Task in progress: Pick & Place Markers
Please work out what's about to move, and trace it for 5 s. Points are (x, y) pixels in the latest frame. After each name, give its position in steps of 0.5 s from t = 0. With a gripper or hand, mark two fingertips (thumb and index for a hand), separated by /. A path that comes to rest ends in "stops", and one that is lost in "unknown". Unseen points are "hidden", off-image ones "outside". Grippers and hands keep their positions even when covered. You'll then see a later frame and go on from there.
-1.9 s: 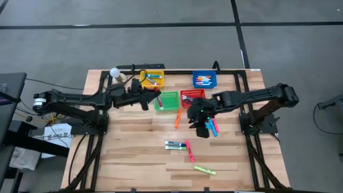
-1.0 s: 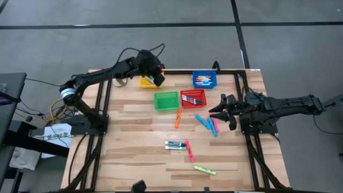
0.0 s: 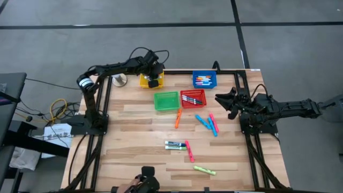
robot's left gripper: (158, 74)/(158, 76) (158, 77)/(158, 79) (157, 76)/(157, 78) (158, 74)/(158, 78) (158, 64)/(159, 69) (165, 87)/(167, 92) (174, 127)/(174, 133) (175, 136)/(175, 142) stops

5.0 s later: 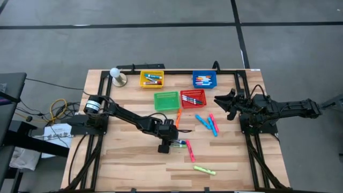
blue-capped whiteboard marker: (176, 141) (176, 141) (176, 140) (177, 137) (175, 120) (163, 88) (155, 66) (155, 63) (152, 70) (152, 77) (152, 78)
hand on the left: outside outside outside outside outside outside outside (122, 192)/(120, 189) (123, 190)/(125, 182) (125, 191)/(126, 183) (125, 191)/(126, 184)
robot's left gripper: (174, 137)/(173, 142) (172, 137)/(171, 141) (172, 138)/(172, 140) (173, 136)/(173, 139) (173, 121)/(173, 124) (157, 84)/(158, 87) (150, 64)/(151, 67) (150, 63)/(151, 66) (150, 70)/(151, 72) (149, 77)/(150, 80) (149, 78)/(149, 81)

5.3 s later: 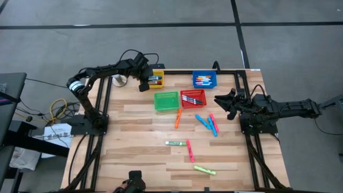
green-capped whiteboard marker: (176, 144) (176, 144) (176, 144) (176, 144) (176, 144) (176, 144) (176, 144) (176, 143) (177, 140) (175, 142) (172, 133)
robot's left gripper: (149, 79)/(149, 81) (149, 82)/(149, 84) (149, 79)/(150, 84) (155, 76)/(156, 82) (166, 120)/(165, 127) (172, 135)/(172, 142) (173, 141)/(173, 147) (173, 140)/(173, 146) (174, 139)/(174, 144) (173, 142)/(173, 145) (169, 133)/(169, 136)

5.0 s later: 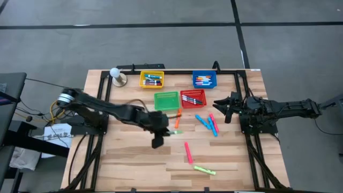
green-capped whiteboard marker: (172, 133) (157, 101) (152, 79) (150, 66) (151, 71) (151, 78) stops
hand on the left: outside outside outside outside (122, 188)/(125, 180) (126, 187)/(130, 178) (126, 187)/(130, 177) (128, 185)/(127, 179) (130, 183)/(125, 180) outside outside
robot's left gripper: (169, 133)/(169, 136) (158, 101)/(158, 104) (150, 72)/(151, 75) (148, 64)/(149, 66) (150, 71)/(150, 73) (152, 78)/(152, 80) (152, 78)/(152, 80) (151, 75)/(151, 79) (151, 64)/(153, 69) (155, 78)/(157, 83) (164, 106)/(165, 112)

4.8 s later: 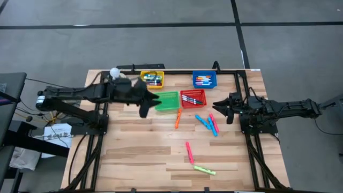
robot's left gripper: (160, 97)/(161, 102) (169, 118)/(171, 123) (172, 116)/(176, 120) (177, 120)/(180, 123) (178, 123)/(180, 128) (177, 115)/(179, 120) (173, 110)/(175, 116) (164, 108)/(166, 114) (153, 107)/(155, 112) stops
robot's right gripper: (212, 106)/(212, 104) (212, 109)/(212, 106) (212, 110)/(212, 107) (212, 110)/(212, 108) (213, 119)/(212, 117) (212, 125)/(212, 122) (214, 121)/(215, 118) (214, 119)/(216, 117) (215, 125)/(217, 123) (215, 127)/(218, 125) (215, 128)/(218, 126)

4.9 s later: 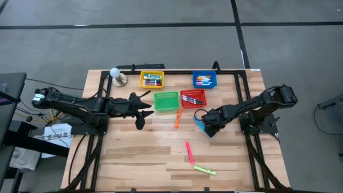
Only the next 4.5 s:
pink highlighter: hidden hidden (195, 109) (182, 104) (172, 103) (169, 103) (166, 102) (163, 97) (163, 94) (166, 96)
blue highlighter: (201, 124) (196, 127) (190, 130) stops
robot's left gripper: (152, 106)/(154, 112) (152, 106)/(154, 111) (156, 104)/(157, 108) (165, 102)/(165, 107) (171, 101)/(171, 107) (170, 97)/(171, 102) (170, 96)/(170, 98) (166, 92)/(166, 94) (171, 91)/(171, 93) (172, 97)/(172, 99)
robot's right gripper: (215, 128)/(218, 126) (216, 127)/(217, 126) (197, 115)/(198, 114) (181, 108)/(182, 107) (171, 110)/(171, 109) (165, 112)/(165, 111) (165, 109)/(165, 108) (181, 112)/(182, 110) (195, 107)/(196, 104) (202, 98)/(203, 96)

